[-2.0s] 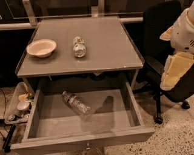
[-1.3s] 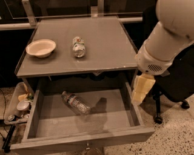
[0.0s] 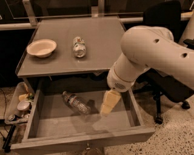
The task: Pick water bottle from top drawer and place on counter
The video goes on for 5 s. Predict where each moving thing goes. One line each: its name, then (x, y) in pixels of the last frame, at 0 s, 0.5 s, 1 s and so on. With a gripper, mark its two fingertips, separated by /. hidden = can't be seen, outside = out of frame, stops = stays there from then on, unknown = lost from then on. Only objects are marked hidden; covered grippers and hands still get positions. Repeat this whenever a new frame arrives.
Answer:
robot gripper with yellow fingers: (104, 115)/(112, 76) (94, 117)/(104, 80) (83, 118)/(96, 84) (73, 118)/(88, 87) (70, 118)/(86, 88) (66, 120)/(84, 91) (62, 121)/(81, 94) (65, 119)/(82, 96) (68, 117)/(82, 98) (71, 114)/(81, 101) (74, 113)/(81, 102)

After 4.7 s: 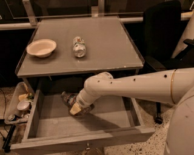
clear plastic water bottle: (76, 104) (77, 103) (78, 101) (82, 100) (89, 99) (98, 95) (104, 89) (109, 81) (115, 71) (119, 63) (116, 58)
robot gripper with yellow fingers: (72, 114)/(81, 101) (74, 112)/(82, 101) (76, 109)/(83, 99) (80, 109)/(88, 97) (88, 109)/(96, 97) (96, 106)/(104, 93) (101, 99)/(110, 86) (106, 91)/(115, 78) (112, 81)/(121, 69) (115, 73)/(124, 60) (113, 66)/(121, 55)

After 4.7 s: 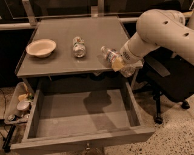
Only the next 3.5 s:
clear plastic water bottle: (118, 62) (115, 55) (112, 52) (109, 51) (108, 50) (107, 50) (107, 51) (105, 52)
robot gripper with yellow fingers: (115, 71)/(123, 59) (112, 64)/(120, 53) (109, 60)/(117, 49) (107, 58)/(114, 48) (105, 57)/(113, 47) (104, 58)/(113, 46) (102, 59)/(115, 44) (97, 61)/(117, 41)

